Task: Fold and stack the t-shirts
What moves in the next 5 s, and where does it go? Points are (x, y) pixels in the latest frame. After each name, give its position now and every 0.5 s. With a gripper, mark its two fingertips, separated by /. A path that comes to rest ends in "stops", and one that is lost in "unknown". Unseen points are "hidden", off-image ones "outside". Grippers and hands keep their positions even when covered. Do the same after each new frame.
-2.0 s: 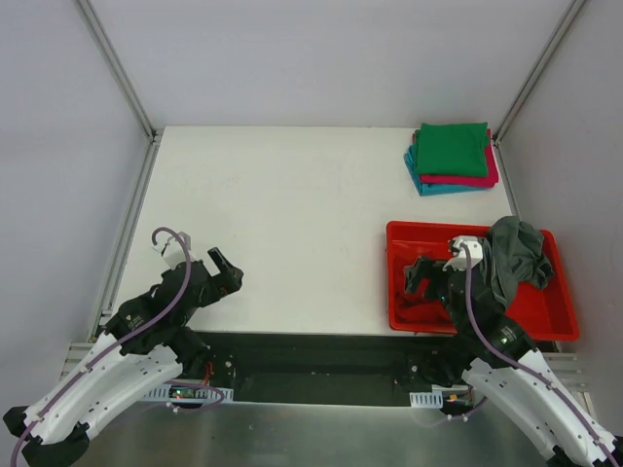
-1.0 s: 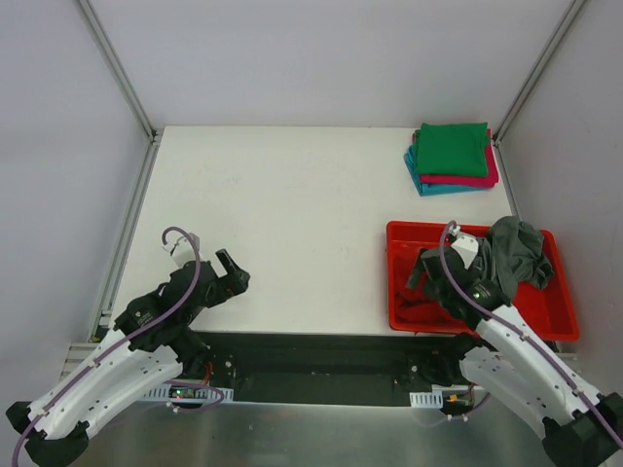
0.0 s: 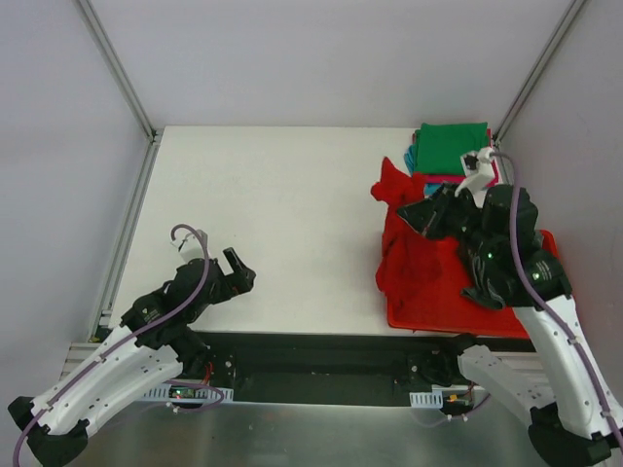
red t-shirt: (409, 243) (333, 210) (303, 229) (290, 236) (290, 236) (290, 237) (289, 239) (289, 240) (289, 240) (289, 239) (284, 239)
robot's left gripper: (221, 281)/(253, 272) (215, 280)/(244, 268) (201, 290)/(231, 273) (195, 277)/(225, 257) (193, 264)/(212, 246) (207, 254)/(214, 248) (209, 249)/(209, 248) stops
robot's right gripper: (399, 209)/(399, 209) (304, 132)/(304, 132) (338, 224)/(369, 226) (343, 259)/(372, 250) (344, 262)/(372, 252) (347, 264)/(376, 254) (334, 264)/(363, 252) (304, 248)/(326, 232) (300, 253)/(314, 241) (309, 242)/(312, 240) (334, 231)/(334, 231)

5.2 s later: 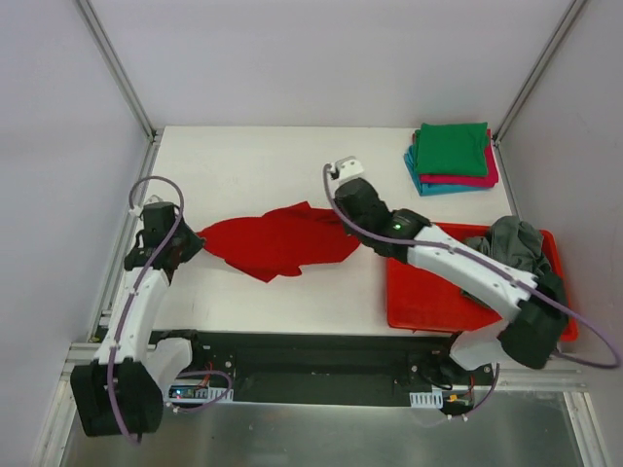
red t-shirt: (282, 239) (290, 240) (335, 278) (303, 253) (300, 269) (299, 262) (299, 240) (298, 224) (289, 238) (286, 235) (284, 233)
robot's left gripper: (201, 241)/(201, 241) (139, 201)/(140, 201) (116, 215)/(117, 215) (165, 233)/(191, 206) (174, 247)/(199, 222) (215, 248)/(237, 226) (220, 234)/(240, 211) (230, 251)/(253, 230) (217, 284)/(244, 262) (193, 259)/(217, 235) (198, 238)/(221, 216)
robot's right gripper: (350, 211)/(350, 211) (420, 171)/(420, 171) (488, 153)/(488, 153) (341, 136)/(360, 131) (324, 210)/(355, 199) (323, 269)/(352, 262) (321, 209)/(348, 212) (328, 209)/(356, 206) (334, 267)/(361, 257) (252, 294)/(268, 272) (248, 309)/(262, 288)

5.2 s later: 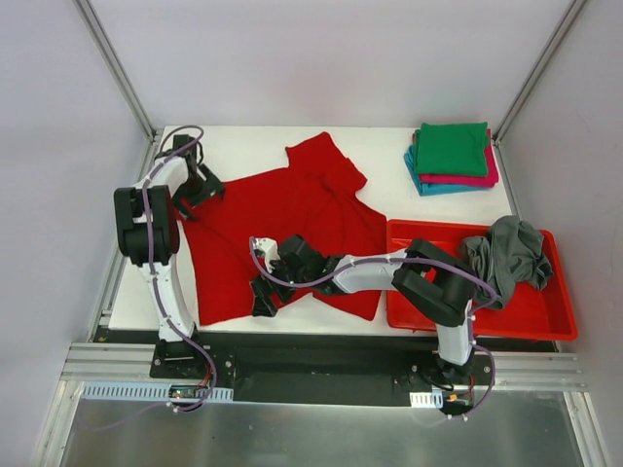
red t-shirt: (282, 232) (279, 228) (274, 231) (274, 235) (274, 238) stops
robot's left gripper: (196, 219)/(220, 200) (195, 196)/(220, 181) (174, 178)/(203, 159) (192, 279)/(218, 256) (181, 298)/(203, 271) (175, 279)/(195, 250) (199, 248)/(219, 223) (190, 248)/(210, 223) (190, 248)/(210, 222) (192, 218)/(212, 193) (199, 215)/(219, 192)
robot's right gripper: (252, 313)/(267, 293) (219, 300)/(232, 283) (230, 300)/(248, 285) (313, 308)/(340, 293) (314, 336)/(340, 319) (301, 302)/(328, 287) (322, 206)/(349, 201) (338, 193)/(365, 193) (354, 193)/(380, 198) (326, 191)/(353, 189) (313, 188)/(339, 190)

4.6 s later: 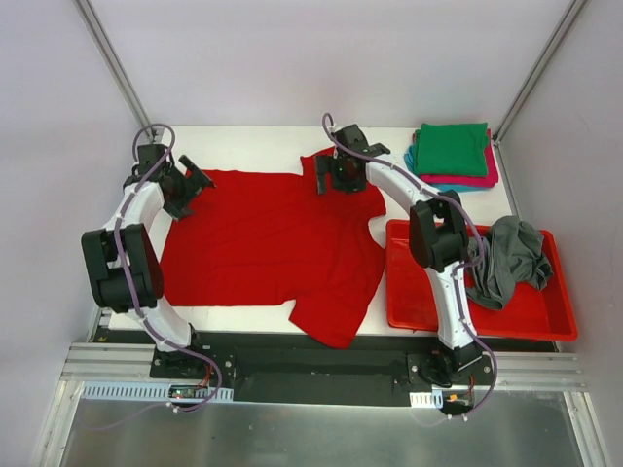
red t-shirt: (277, 242) (276, 239) (270, 227) (270, 227) (270, 227) (270, 227) (271, 227) (271, 226) (272, 226) (272, 232) (271, 239)
robot's left gripper: (194, 210)/(214, 185) (195, 212)/(215, 189) (191, 201)/(209, 178) (174, 246)/(195, 218) (155, 315)/(169, 283) (152, 293)/(157, 279) (158, 284)/(158, 283) (160, 284)/(160, 283) (162, 281)/(162, 280) (162, 283)/(163, 282) (147, 295)/(147, 294)
robot's right gripper: (320, 194)/(347, 192) (308, 180)/(334, 185) (305, 163)/(328, 172) (315, 223)/(343, 216) (333, 284)/(361, 273) (335, 290)/(363, 281) (335, 301)/(363, 288) (321, 323)/(343, 304) (333, 320)/(345, 311) (337, 329)/(337, 329) (329, 343)/(329, 343)

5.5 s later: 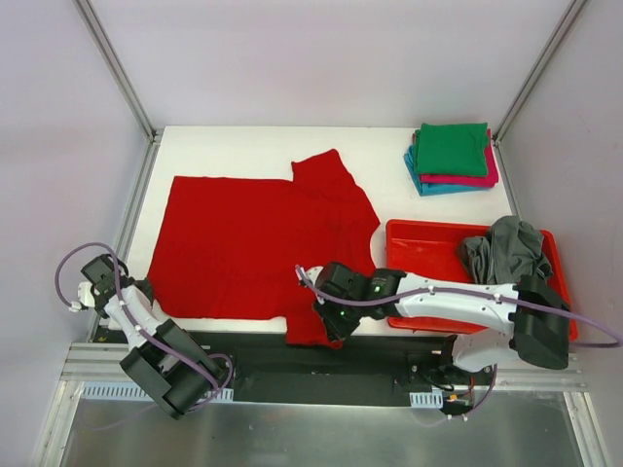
red t-shirt: (270, 247) (270, 235) (271, 227) (271, 224) (271, 223) (273, 220) (272, 220) (271, 218) (266, 209) (267, 210) (275, 218)
robot's left gripper: (149, 296)/(149, 295) (149, 266)/(149, 265) (150, 250)/(150, 249) (148, 257)/(148, 256) (151, 250)/(151, 249) (136, 246)/(143, 212) (168, 281)/(180, 248) (175, 282)/(189, 252) stops
robot's right gripper: (330, 337)/(330, 337) (338, 276)/(338, 276) (341, 241)/(341, 241) (345, 229)/(345, 229) (344, 217)/(344, 217) (345, 209)/(372, 204) (305, 257)/(330, 248) (293, 238)/(319, 232) (271, 187)/(297, 180) (303, 215)/(330, 206) (318, 248)/(344, 242)

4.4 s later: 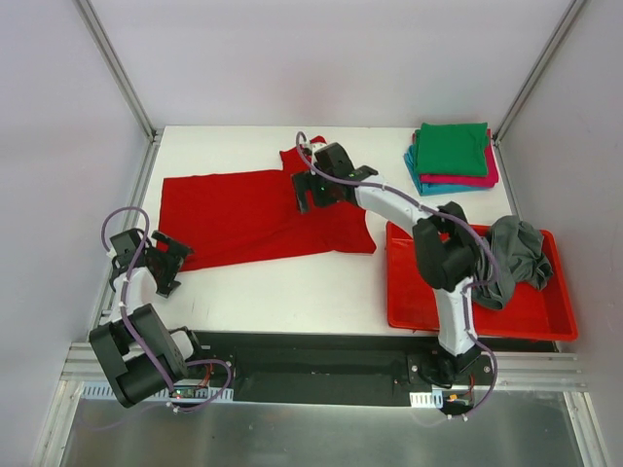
red t-shirt: (266, 209) (274, 217) (278, 220) (280, 222) (280, 222) (279, 222) (277, 222) (275, 224) (272, 242) (274, 262) (276, 267)
robot's left gripper: (178, 280)/(192, 251) (179, 279)/(193, 250) (177, 287)/(189, 261) (176, 272)/(185, 249) (176, 272)/(184, 250) (173, 254)/(180, 234) (165, 215)/(174, 195) (189, 245)/(206, 218) (179, 271)/(198, 243) (170, 297)/(190, 268) (169, 296)/(189, 267)
robot's right gripper: (299, 208)/(325, 199) (315, 244)/(341, 237) (324, 262)/(349, 255) (322, 263)/(347, 255) (322, 263)/(346, 255) (320, 262)/(343, 255) (319, 262)/(342, 254) (315, 264)/(338, 255) (311, 296)/(335, 283) (319, 311)/(345, 299) (328, 312)/(356, 299)

